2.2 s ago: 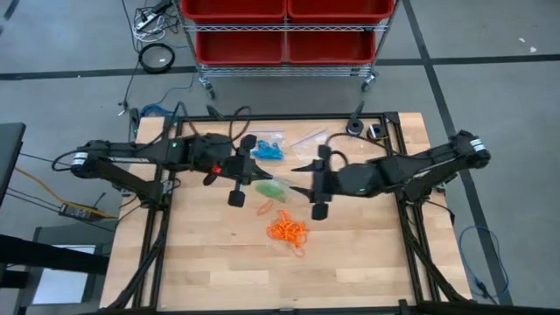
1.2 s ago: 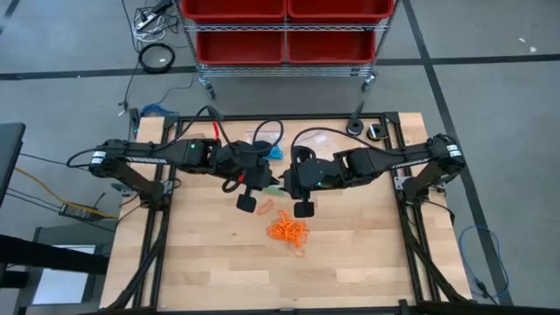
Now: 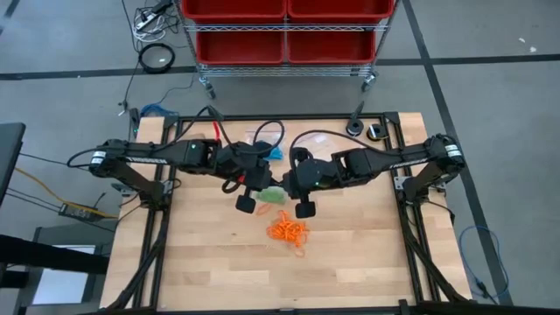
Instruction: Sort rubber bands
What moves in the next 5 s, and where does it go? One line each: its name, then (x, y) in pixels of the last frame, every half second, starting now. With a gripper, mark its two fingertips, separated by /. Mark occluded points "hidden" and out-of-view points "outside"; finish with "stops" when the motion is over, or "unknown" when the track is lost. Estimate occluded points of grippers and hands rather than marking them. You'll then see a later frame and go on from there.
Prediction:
clear zip bag with green rubber bands: (277, 190) (275, 187) (270, 185) (275, 178) (280, 172) (283, 165) (281, 159) (279, 152) (279, 149) (282, 152) (283, 153)
robot's left gripper: (278, 184)/(278, 184) (275, 183)/(275, 183) (273, 183)/(273, 183) (273, 182)/(273, 182) (274, 175)/(274, 175) (288, 153)/(288, 153) (282, 142)/(282, 142) (268, 128)/(270, 132) (250, 116)/(257, 128) (258, 108)/(264, 122) (272, 181)/(273, 196)
robot's right gripper: (280, 185)/(280, 185) (292, 187)/(292, 187) (312, 187)/(312, 187) (321, 188)/(321, 188) (330, 190)/(330, 183) (343, 202)/(345, 195) (349, 210)/(351, 204) (345, 207)/(348, 201) (342, 196)/(346, 191) (338, 178)/(343, 173) (319, 161)/(323, 157)

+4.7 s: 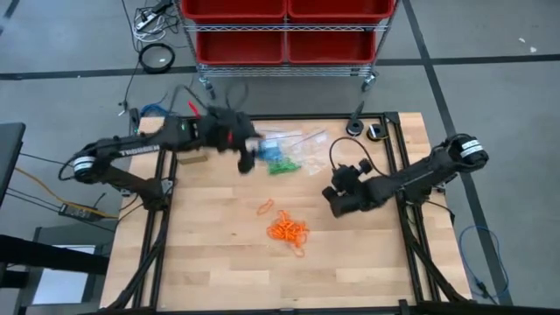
clear zip bag with green rubber bands: (283, 153) (283, 153) (283, 153) (283, 154) (284, 156) (289, 160) (294, 164) stops
empty clear zip bag: (316, 151) (316, 151) (316, 151) (315, 152) (314, 153) (320, 163) (325, 173) (311, 190) (305, 194) stops
robot's left gripper: (265, 138)/(269, 152) (270, 193)/(271, 208) (264, 205)/(263, 220) (264, 208)/(262, 224) (264, 207)/(262, 223) (263, 204)/(263, 220) (263, 199)/(263, 215) (266, 188)/(263, 198) (283, 191)/(282, 200) (288, 186)/(290, 196) (293, 187)/(294, 191)
robot's right gripper: (334, 169)/(338, 165) (317, 155)/(321, 151) (312, 151)/(317, 148) (306, 157)/(314, 151) (310, 161)/(310, 161) (334, 159)/(334, 159) (329, 172)/(329, 172) (308, 201)/(308, 201) (304, 203)/(304, 203) stops

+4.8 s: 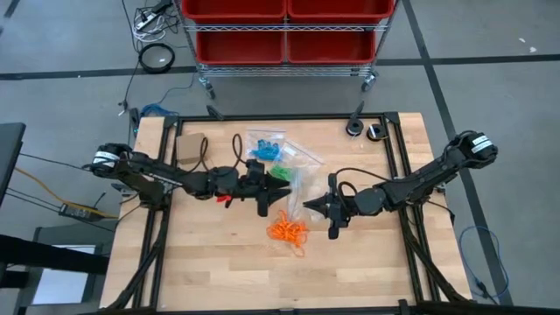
empty clear zip bag: (305, 195) (305, 196) (300, 196) (293, 202) (285, 208) (284, 208) (283, 207) (282, 207) (279, 213) stops
robot's left gripper: (290, 183)/(292, 191) (299, 194)/(299, 197) (298, 194)/(298, 194) (276, 180)/(276, 180) (271, 191)/(271, 191) (267, 197)/(267, 197) (266, 199)/(266, 199) (275, 168)/(274, 181) (276, 172)/(272, 189) (273, 208)/(264, 223) (273, 216)/(264, 228)
robot's right gripper: (304, 205)/(304, 205) (304, 205)/(304, 205) (304, 201)/(305, 194) (304, 207)/(306, 193) (283, 213)/(281, 203) (276, 212)/(271, 205) (276, 207)/(276, 206) (280, 210)/(280, 210) (287, 216)/(287, 216) stops

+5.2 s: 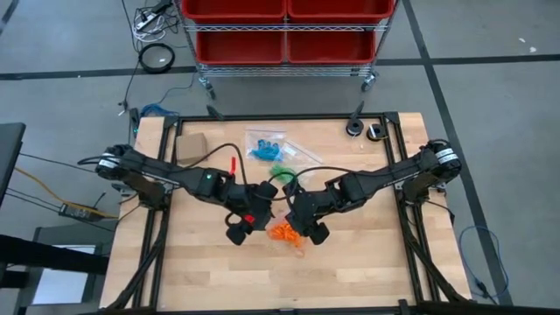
robot's right gripper: (287, 218)/(287, 218) (287, 217)/(287, 217) (285, 209)/(285, 209) (285, 209)/(285, 209) (294, 218)/(289, 210) (304, 211)/(298, 200) (312, 213)/(308, 202) (303, 216)/(300, 206) (299, 215)/(299, 215) (294, 214)/(294, 214) (292, 212)/(292, 212)

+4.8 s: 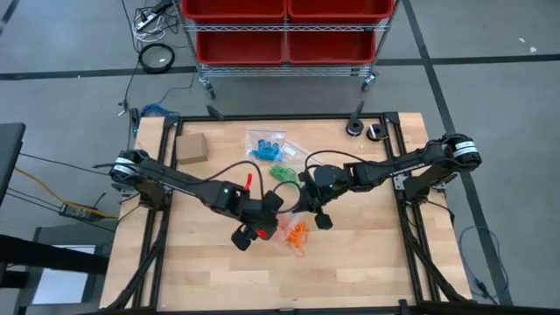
empty clear zip bag: (288, 221) (285, 221) (290, 217) (292, 209) (291, 199) (289, 202) (282, 201) (282, 201) (283, 203) (283, 204) (283, 208)
robot's left gripper: (275, 223)/(268, 232) (271, 228)/(264, 236) (273, 215)/(268, 223) (279, 211)/(277, 217) (282, 205)/(281, 205) (275, 203)/(275, 203) (263, 200)/(263, 200) (260, 186)/(260, 186) (258, 194)/(258, 194) (261, 200)/(261, 200) (259, 202)/(259, 202)
robot's right gripper: (293, 212)/(293, 212) (292, 210)/(292, 210) (291, 208)/(291, 208) (297, 196)/(297, 196) (296, 198)/(296, 198) (300, 201)/(300, 201) (299, 207)/(297, 201) (285, 215)/(283, 200) (282, 212)/(281, 202) (282, 209)/(281, 205) (283, 209)/(283, 200)

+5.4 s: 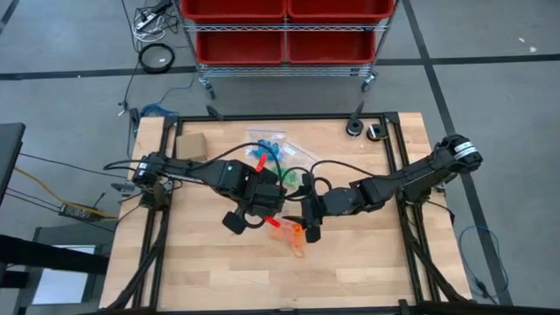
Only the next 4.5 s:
robot's left gripper: (258, 205)/(258, 206) (257, 208)/(257, 209) (259, 212)/(259, 212) (265, 212)/(265, 212) (265, 208)/(265, 208) (268, 202)/(268, 202) (271, 205)/(271, 205) (269, 204)/(269, 204) (273, 203)/(271, 205) (281, 196)/(274, 206)
robot's right gripper: (283, 217)/(282, 200) (289, 218)/(287, 201) (284, 224)/(281, 208) (282, 232)/(278, 218) (283, 231)/(280, 218) (282, 224)/(280, 212) (283, 221)/(282, 209) (287, 219)/(287, 219) (286, 217)/(286, 217) (291, 213)/(291, 213)

